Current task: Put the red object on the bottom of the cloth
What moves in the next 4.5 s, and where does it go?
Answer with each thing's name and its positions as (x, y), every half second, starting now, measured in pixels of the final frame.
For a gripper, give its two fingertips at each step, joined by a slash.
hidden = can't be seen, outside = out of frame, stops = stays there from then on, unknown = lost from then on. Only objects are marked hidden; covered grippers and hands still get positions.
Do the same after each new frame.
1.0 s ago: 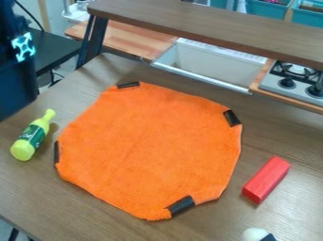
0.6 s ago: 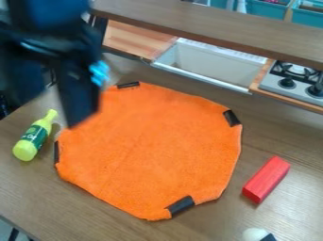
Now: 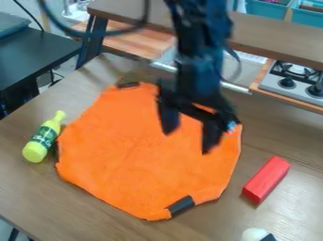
red rectangular block: (266, 180) (266, 180) (266, 180) (266, 180) (250, 162) (227, 145) (198, 149) (171, 150) (152, 163) (150, 172)
black robot gripper: (169, 132)/(209, 151) (224, 149)/(258, 168) (247, 162)/(278, 181) (251, 173)/(277, 189) (237, 159)/(261, 174) (218, 145)/(238, 157) (197, 148)/(205, 160) (173, 150)/(175, 162) (154, 163)/(154, 176) (152, 172)/(152, 184)

